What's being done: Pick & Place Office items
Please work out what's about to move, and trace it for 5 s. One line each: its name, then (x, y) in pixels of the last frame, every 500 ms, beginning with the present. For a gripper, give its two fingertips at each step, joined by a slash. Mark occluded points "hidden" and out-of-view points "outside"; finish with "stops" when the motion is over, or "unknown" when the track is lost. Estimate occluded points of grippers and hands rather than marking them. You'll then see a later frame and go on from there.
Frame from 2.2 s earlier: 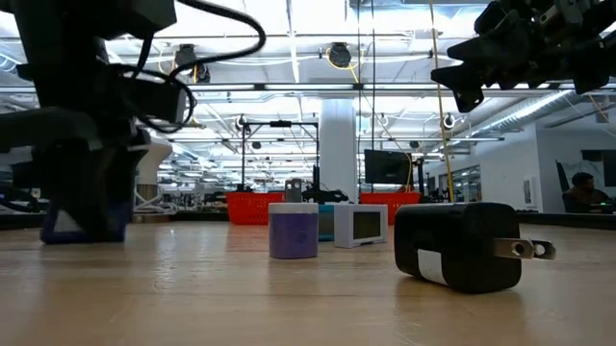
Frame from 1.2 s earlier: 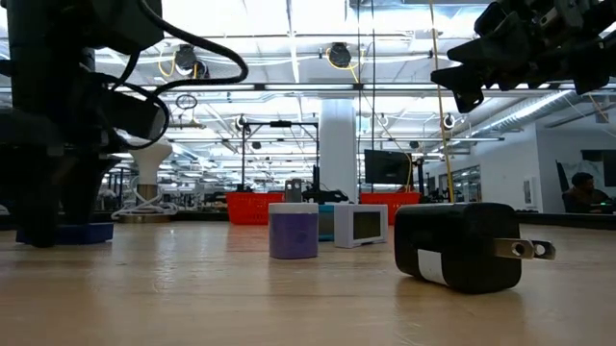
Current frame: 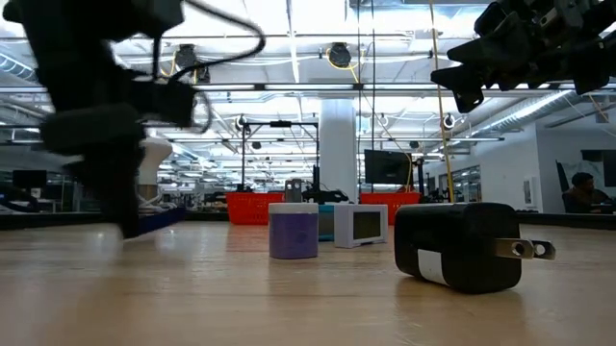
dark blue digital timer: (154, 222) (248, 116) (257, 130) (255, 165) hidden hidden hidden hidden hidden hidden hidden
robot's left gripper: (133, 227)/(131, 233) (240, 132)/(247, 129) (267, 138)/(277, 136) (250, 169)/(261, 166) (253, 187)/(267, 184) (254, 185)/(267, 183) (289, 128)/(297, 126) (300, 135)/(317, 127) (305, 203)/(325, 204) (294, 211)/(309, 214) (298, 225)/(307, 228)

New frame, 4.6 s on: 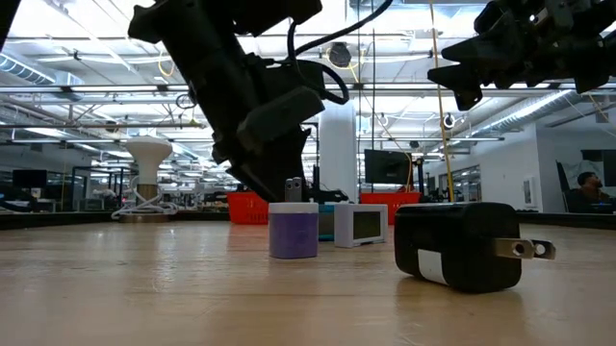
teal digital timer: (316, 222) (316, 222) (313, 171) (310, 117) (310, 89) (329, 6) hidden (318, 86) (273, 119) (263, 140) (254, 161)
robot's left gripper: (295, 211)/(309, 214) (297, 226)/(306, 228) (306, 210)/(311, 211) (296, 125)/(300, 124) (292, 97)/(297, 94) (334, 5)/outside outside (308, 112)/(308, 104) (265, 126)/(267, 121) (246, 140)/(250, 137) (247, 162)/(252, 161)
robot's right gripper: (439, 68)/(426, 85) (439, 68)/(426, 85) (439, 69)/(426, 86) (439, 69)/(426, 86) (440, 70)/(426, 87) (440, 70)/(426, 87) (440, 72)/(426, 89) (440, 72)/(426, 89) (439, 73)/(426, 89) (435, 79)/(424, 94) (432, 85)/(421, 100)

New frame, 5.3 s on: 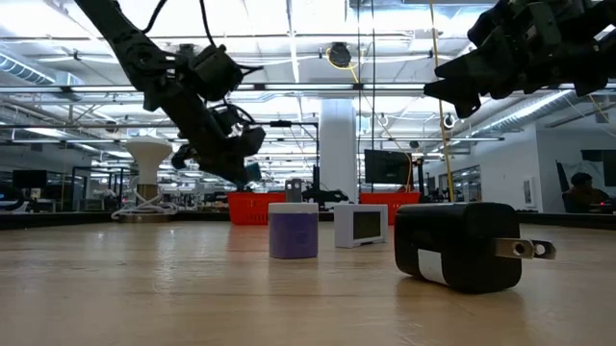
robot's left gripper: (242, 181)/(247, 180) (239, 190)/(244, 190) (238, 191)/(243, 190) (238, 191)/(243, 190) (237, 191)/(244, 190) (237, 190)/(246, 189) (262, 135)/(269, 130) (285, 90)/(290, 81) stops
robot's right gripper: (433, 86)/(422, 100) (433, 86)/(422, 100) (433, 86)/(422, 101) (433, 86)/(422, 101) (433, 86)/(422, 101) (433, 86)/(422, 101) (433, 85)/(421, 99) (440, 71)/(423, 87) (417, 121)/(396, 130) (394, 207)/(364, 211) (378, 236)/(355, 235)

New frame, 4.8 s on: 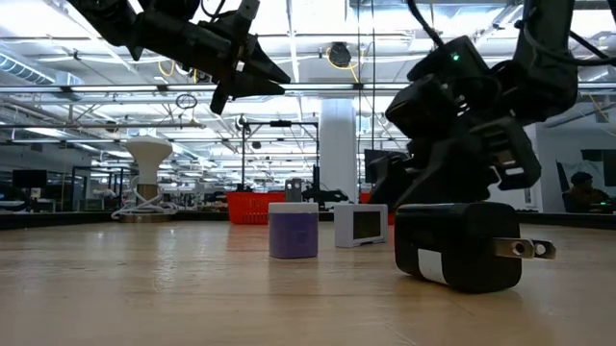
white digital timer: (361, 225) (360, 225) (363, 199) (366, 171) (363, 141) (352, 115) (353, 115) (354, 119) (354, 119) (342, 101) (301, 102)
robot's left gripper: (285, 90)/(290, 81) (285, 90)/(290, 82) (285, 90)/(290, 82) (285, 91)/(289, 82) (305, 94)/(315, 81) (329, 109)/(343, 88) (343, 113)/(364, 99) (345, 118)/(360, 108) (350, 116)/(355, 112) (344, 97)/(349, 95) (301, 92)/(304, 90)
robot's right gripper: (386, 231)/(357, 231) (376, 234)/(358, 234) (372, 237)/(365, 236) (375, 194)/(370, 194) (370, 151)/(370, 152) (362, 127)/(361, 129) (364, 128)/(363, 130) (365, 131)/(364, 133) (364, 131)/(363, 133) (365, 130)/(364, 134) (392, 122)/(387, 127)

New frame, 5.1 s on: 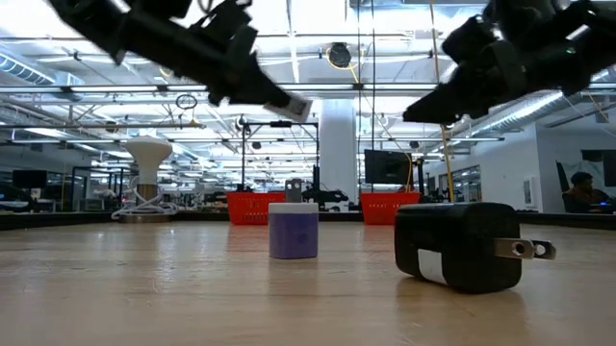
white digital timer: (288, 105) (265, 127) (246, 148) (246, 165) (245, 181) hidden hidden hidden hidden hidden hidden
robot's left gripper: (288, 99)/(290, 98) (255, 133)/(258, 132) (241, 143)/(246, 142) (245, 166)/(250, 166) (250, 184)/(255, 185) (249, 189)/(255, 189) (248, 190)/(260, 191) (260, 161)/(274, 159) (294, 125)/(305, 116) (307, 114)/(315, 106) (309, 112)/(319, 100)
robot's right gripper: (405, 123)/(399, 128) (442, 116)/(431, 126) (456, 109)/(442, 119) (447, 114)/(435, 123) (448, 118)/(436, 127) (448, 118)/(436, 127) (448, 118)/(436, 127) (448, 119)/(436, 128) (450, 112)/(437, 122) (470, 58)/(439, 82) (461, 119)/(404, 143)

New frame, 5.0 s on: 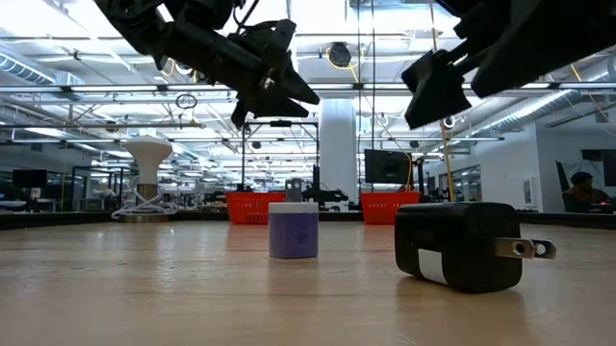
black wall charger: (460, 247) (471, 250) (482, 253) (473, 254) (460, 254) (411, 249) (346, 242) (346, 242) (336, 240) (313, 235) (320, 233)
robot's left gripper: (309, 112)/(319, 100) (308, 111)/(320, 97) (309, 105)/(321, 92) (309, 91)/(321, 76) (313, 84)/(326, 67) stops
robot's right gripper: (461, 119)/(404, 143) (528, 192)/(422, 234) (473, 173)/(379, 215) (450, 229)/(371, 233) (410, 207)/(358, 202) (425, 265)/(358, 264) (398, 245)/(347, 232) (357, 216)/(326, 218) (364, 217)/(332, 221) (318, 236)/(306, 233) (314, 236)/(308, 235)

